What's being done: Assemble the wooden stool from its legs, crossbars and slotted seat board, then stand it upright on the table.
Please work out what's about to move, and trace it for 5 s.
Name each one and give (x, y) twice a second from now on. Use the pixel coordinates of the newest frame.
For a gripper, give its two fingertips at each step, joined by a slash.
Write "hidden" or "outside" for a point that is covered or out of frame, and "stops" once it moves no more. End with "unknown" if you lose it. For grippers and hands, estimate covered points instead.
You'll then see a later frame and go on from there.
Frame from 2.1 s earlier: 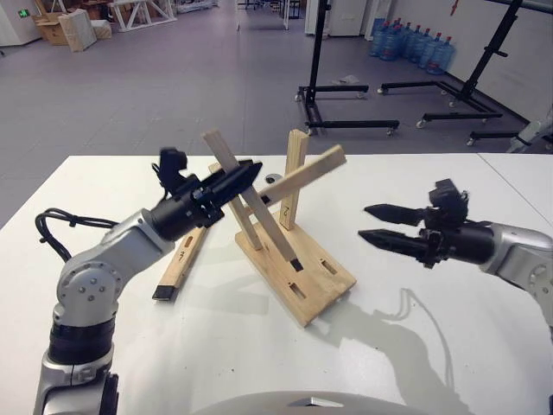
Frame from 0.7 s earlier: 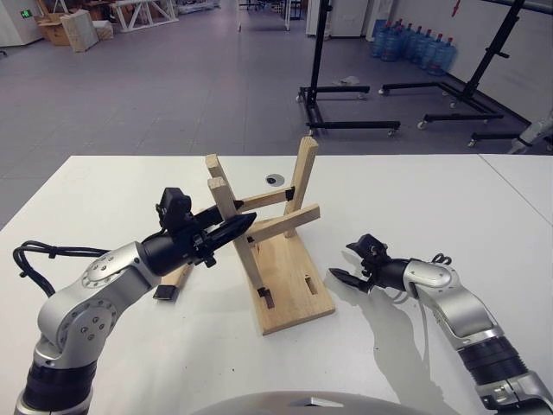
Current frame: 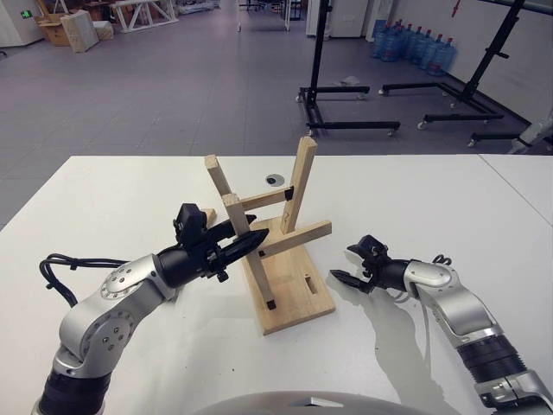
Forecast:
wooden stool body with slotted seat: (275, 242) (267, 230) (260, 221) stops
wooden leg with slot: (186, 253) (186, 253) (186, 253) (186, 253) (186, 253) (188, 244) (184, 237) (127, 120) (167, 58) (270, 80) (281, 89)
left gripper: (269, 230)/(257, 216) (274, 249)/(260, 229) (265, 257)/(246, 235) (242, 269)/(220, 241) (208, 260)/(180, 248) (204, 259)/(173, 252) (194, 256)/(169, 252) (144, 143)/(122, 144) (182, 93)/(162, 94) (272, 129)/(254, 124) (280, 141)/(260, 133)
right gripper: (329, 271)/(347, 247) (328, 271)/(344, 247) (323, 273)/(340, 250) (324, 271)/(341, 248) (329, 267)/(346, 245) (329, 267)/(347, 246) (330, 267)/(348, 246) (366, 187)/(379, 176) (355, 77)/(357, 84) (308, 0)/(299, 24) (301, 2)/(293, 25)

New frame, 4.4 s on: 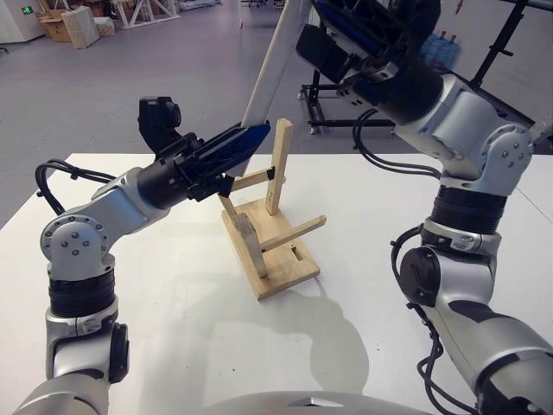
wooden leg with crossbar: (263, 242) (263, 242) (263, 242) (263, 242) (263, 242) (263, 242) (263, 242) (261, 242) (236, 246) (228, 248) (226, 248)
wooden leg with slot: (268, 78) (279, 87) (290, 96) (316, 94) (395, 92) (408, 156) (366, 198) (342, 214) (329, 232) (327, 233) (332, 226)
left gripper: (270, 126)/(253, 122) (278, 139)/(259, 131) (286, 151)/(264, 141) (282, 136)/(263, 127) (225, 175)/(210, 165) (222, 258)/(206, 242) (225, 282)/(209, 267) (213, 281)/(198, 265) (215, 284)/(199, 269) (165, 253)/(146, 239) (154, 233)/(135, 221)
right gripper: (309, 0)/(300, 24) (303, 2)/(294, 25) (296, 3)/(288, 26) (313, 5)/(307, 25) (389, 34)/(391, 37) (397, 118)/(401, 112) (348, 175)/(352, 163) (318, 202)/(322, 184) (306, 216)/(309, 199) (306, 213)/(309, 196) (318, 203)/(319, 185)

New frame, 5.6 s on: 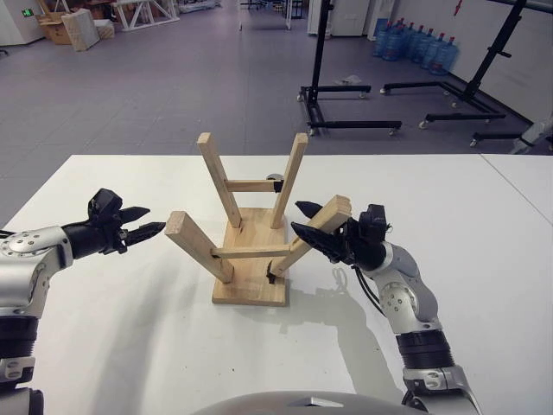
wooden stool body with slotted seat: (253, 228) (252, 228) (251, 229) (251, 229) (251, 231) (251, 233) (247, 225) (243, 217) (240, 210) stops
wooden leg with crossbar: (217, 248) (214, 248) (213, 248) (213, 248) (211, 249) (209, 249) (203, 234) (196, 219) (191, 207) stops
wooden leg with slot: (308, 238) (309, 240) (307, 244) (305, 247) (299, 251) (293, 254) (279, 243) (265, 232) (254, 223) stops
left gripper: (167, 224)/(150, 209) (168, 223)/(153, 208) (169, 225)/(155, 210) (172, 228)/(158, 213) (174, 229)/(162, 212) (176, 230)/(165, 211) (197, 218)/(189, 197) (218, 207)/(213, 184) (234, 198)/(232, 175) (234, 205)/(232, 183) (237, 188)/(234, 165)
right gripper: (290, 223)/(295, 203) (292, 227)/(296, 206) (288, 233)/(291, 211) (282, 243)/(285, 218) (274, 248)/(278, 223) (266, 252)/(270, 227) (252, 239)/(258, 215) (238, 226)/(246, 204) (227, 215)/(236, 195) stops

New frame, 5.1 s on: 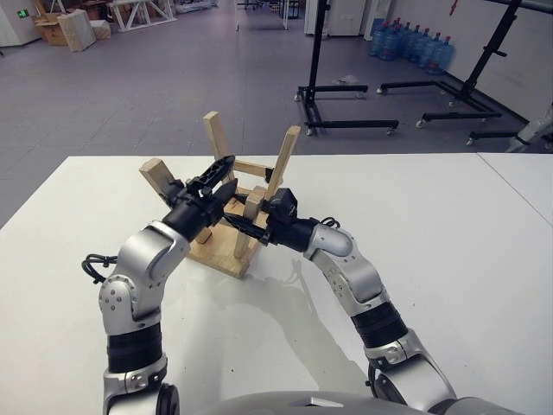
wooden stool body with slotted seat: (237, 209) (235, 210) (227, 210) (224, 210) (222, 209) (226, 210) (226, 211) (227, 210) (229, 209) (239, 212) (243, 214)
wooden leg with crossbar: (188, 205) (187, 206) (178, 209) (175, 209) (174, 208) (177, 209) (177, 210) (181, 211) (184, 213) (199, 216) (206, 218)
wooden leg with slot: (250, 222) (247, 223) (241, 225) (239, 224) (237, 224) (240, 225) (241, 225) (246, 222) (250, 219) (267, 222) (276, 224)
left gripper: (238, 179)/(234, 156) (231, 187)/(229, 167) (221, 172)/(218, 150) (230, 135)/(228, 110) (229, 94)/(229, 67) (60, 42)/(56, 30) (159, 166)/(139, 168) (165, 170)/(145, 172) (172, 173)/(152, 175) (144, 168)/(124, 173) (139, 194)/(119, 188)
right gripper: (223, 214)/(232, 195) (220, 214)/(230, 196) (212, 217)/(223, 199) (209, 217)/(220, 199) (208, 217)/(219, 199) (211, 219)/(222, 201) (212, 220)/(223, 202) (215, 228)/(228, 206) (217, 235)/(233, 211) (266, 248)/(279, 221) (323, 223)/(339, 199)

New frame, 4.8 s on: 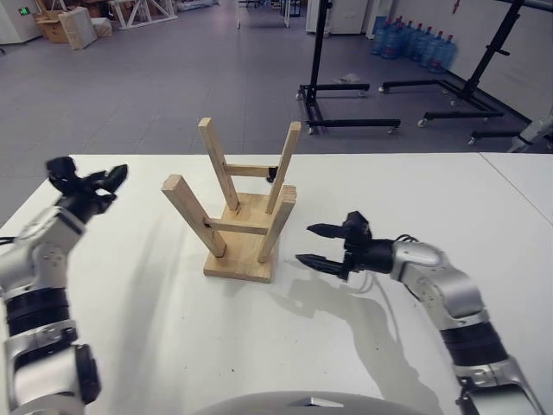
wooden stool body with slotted seat: (245, 214) (245, 214) (244, 220) (239, 234) (240, 237) (240, 237) (241, 237) (242, 237) (247, 239) (252, 240) (255, 238)
wooden leg with crossbar: (207, 218) (208, 217) (194, 212) (175, 207) (173, 207) (171, 207) (171, 209) (176, 205) (194, 201) (205, 200) (208, 200)
wooden leg with slot: (277, 224) (277, 223) (249, 235) (196, 254) (189, 257) (190, 257) (193, 259) (186, 255) (184, 248) (190, 246) (195, 247)
left gripper: (126, 165)/(106, 171) (206, 229)/(190, 213) (213, 209)/(196, 196) (203, 180)/(189, 170) (155, 158)/(149, 133) (180, 233)/(170, 209) (204, 257)/(186, 235) (202, 245)/(188, 223) (202, 236)/(193, 213) (207, 236)/(201, 215) (209, 237)/(205, 218)
right gripper: (296, 256)/(307, 227) (317, 179)/(340, 160) (245, 214)/(258, 173) (214, 215)/(237, 178) (362, 119)/(383, 70) (370, 186)/(372, 151) (324, 212)/(328, 177) (298, 220)/(307, 192) (300, 231)/(309, 213) (306, 235)/(314, 219) (309, 234)/(317, 218)

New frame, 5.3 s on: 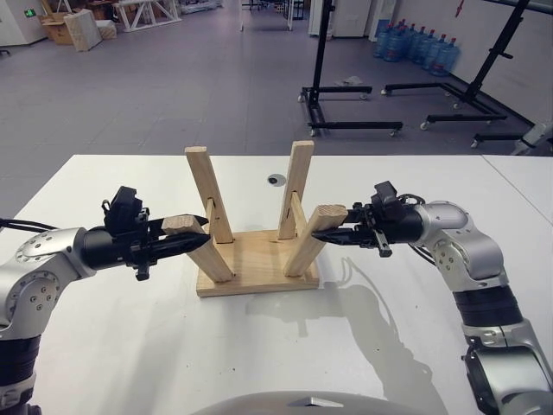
wooden stool body with slotted seat: (257, 238) (256, 250) (260, 264) (260, 261) (258, 257) (259, 257) (259, 256) (265, 253) (273, 220) (273, 176) (269, 159)
wooden leg with crossbar: (209, 200) (213, 216) (219, 233) (219, 233) (217, 229) (218, 229) (219, 229) (222, 228) (228, 209) (230, 203) (227, 193)
wooden leg with slot: (199, 248) (203, 226) (212, 226) (213, 225) (210, 220) (211, 220) (214, 219) (217, 217) (225, 182) (227, 160) (228, 156)
left gripper: (211, 237)/(208, 220) (216, 181)/(210, 177) (224, 167)/(217, 169) (214, 153)/(209, 163) (136, 204)/(125, 209) (130, 264)/(115, 254) (197, 291)/(182, 269) (217, 293)/(204, 272) (223, 240)/(212, 225) (222, 156)/(214, 162) (219, 127)/(214, 136)
right gripper: (311, 233)/(318, 217) (302, 188)/(309, 186) (298, 179)/(304, 183) (317, 152)/(319, 164) (383, 190)/(390, 191) (381, 252)/(394, 234) (319, 289)/(333, 258) (309, 290)/(321, 266) (325, 227)/(331, 218) (318, 152)/(324, 159) (315, 124)/(321, 132)

